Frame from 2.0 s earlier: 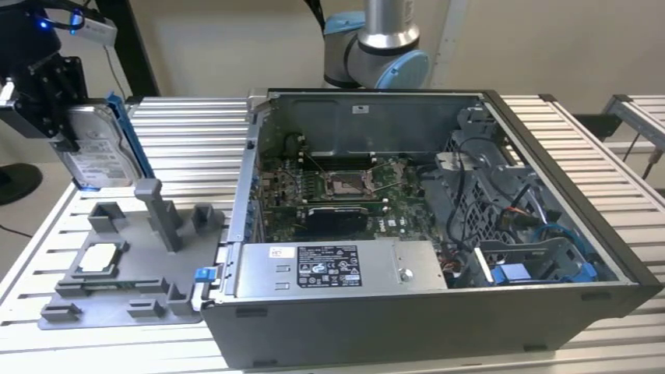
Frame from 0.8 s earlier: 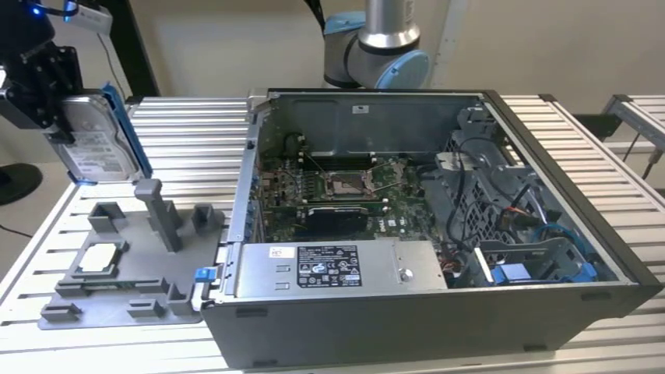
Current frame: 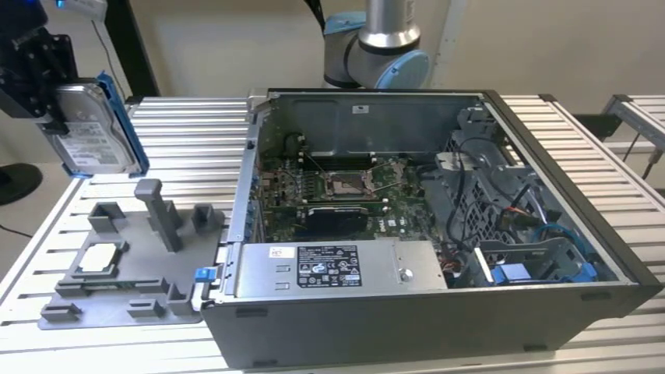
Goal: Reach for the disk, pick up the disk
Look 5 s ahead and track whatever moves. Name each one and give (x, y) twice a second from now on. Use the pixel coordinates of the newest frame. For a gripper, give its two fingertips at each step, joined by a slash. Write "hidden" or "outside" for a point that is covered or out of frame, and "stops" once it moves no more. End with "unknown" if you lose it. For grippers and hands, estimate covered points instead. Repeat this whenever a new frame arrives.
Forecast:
hard disk in blue caddy: (90, 128) (88, 124) (86, 119) (83, 114) (80, 108) (77, 103) (72, 96) (69, 89) (65, 82) (62, 75) (60, 70)
gripper: (68, 129)/(68, 129) (65, 125)/(65, 125) (63, 122)/(63, 122) (60, 116)/(60, 116) (57, 111)/(57, 111) (52, 103)/(52, 103) (49, 96)/(49, 96) (45, 91)/(45, 91) (41, 84)/(41, 84) (37, 77)/(37, 77) (34, 72)/(34, 72)

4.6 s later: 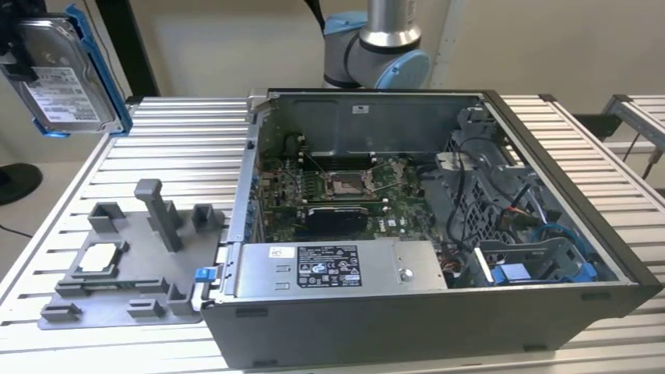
hard disk in blue caddy: (61, 74) (59, 70) (57, 66) (55, 62) (54, 61) (51, 56) (49, 52) (47, 50) (46, 48) (47, 48) (51, 47)
gripper: (37, 76)/(37, 76) (34, 71)/(34, 71) (31, 67)/(31, 67) (30, 65)/(30, 65) (29, 63)/(29, 63) (27, 60)/(27, 60) (23, 53)/(23, 53) (21, 50)/(21, 50) (21, 49)/(21, 49) (22, 49)/(22, 49) (27, 49)/(27, 49)

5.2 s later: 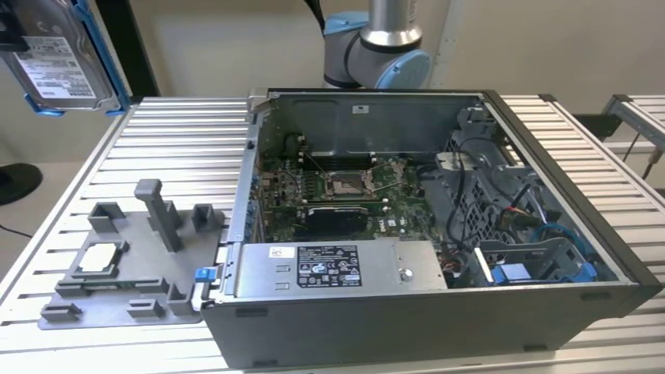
hard disk in blue caddy: (53, 47) (61, 47) (69, 47) (78, 46) (88, 46) (97, 46) (105, 45) (116, 45) (126, 45) (136, 44) (146, 44)
gripper: (29, 49)/(29, 49) (38, 48)/(38, 48) (47, 48)/(47, 48) (57, 47)/(57, 47) (67, 47)/(67, 47) (76, 46)/(76, 46) (86, 46)/(86, 46) (96, 45)/(96, 45) (107, 45)/(107, 45) (118, 45)/(118, 45) (129, 44)/(129, 44)

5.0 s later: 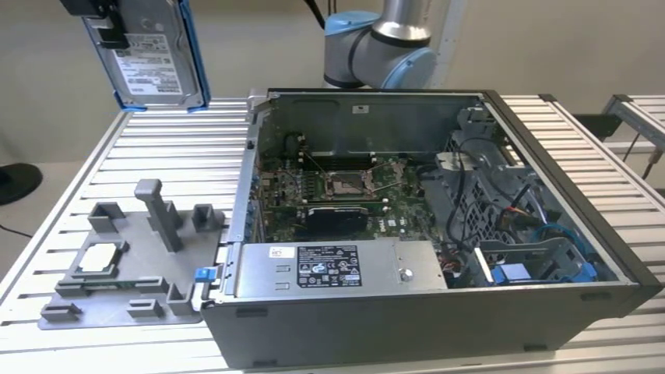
hard disk in blue caddy: (146, 44) (156, 44) (166, 44) (176, 43) (185, 43) (195, 43) (205, 43) (218, 42) (231, 42) (242, 42) (253, 41)
gripper: (129, 44)/(129, 44) (139, 44)/(139, 44) (149, 43)/(149, 43) (159, 43)/(159, 43) (170, 42)/(170, 42) (181, 42)/(181, 42) (193, 41)/(193, 41) (208, 41)/(208, 41) (219, 40)/(219, 40) (231, 40)/(231, 40) (244, 40)/(244, 40)

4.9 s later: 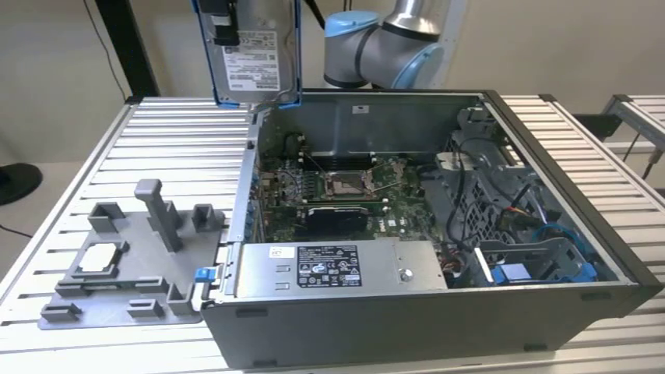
hard disk in blue caddy: (250, 42) (263, 41) (275, 41) (287, 41) (299, 40) (311, 39) (323, 39) (334, 39) (344, 39) (355, 39) (367, 39)
gripper: (241, 40)/(241, 40) (254, 39)/(254, 39) (266, 39)/(266, 39) (278, 38)/(278, 38) (290, 38)/(290, 38) (302, 38)/(302, 38) (313, 37)/(313, 37) (325, 37)/(325, 37) (336, 36)/(336, 36) (347, 36)/(347, 36) (357, 36)/(357, 36)

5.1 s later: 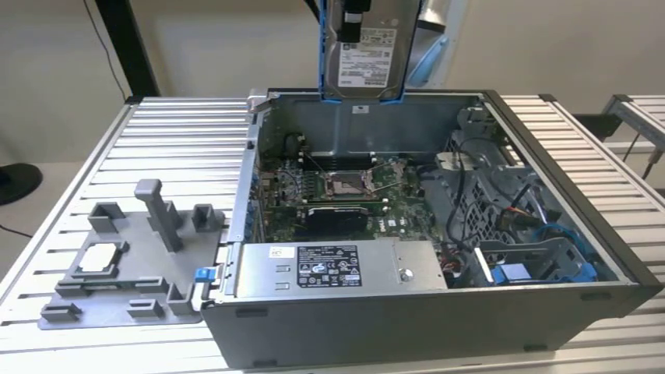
hard disk in blue caddy: (369, 38) (379, 38) (390, 38) (399, 38) (409, 38) (419, 38) (428, 38) (438, 38) (447, 37) (456, 37) (464, 37)
gripper: (359, 36)/(359, 36) (368, 35)/(368, 35) (377, 35)/(377, 35) (387, 35)/(387, 35) (397, 35)/(397, 35) (406, 35)/(406, 35) (416, 35)/(416, 35) (425, 35)/(425, 35) (434, 35)/(434, 35) (443, 35)/(443, 35) (451, 35)/(451, 35)

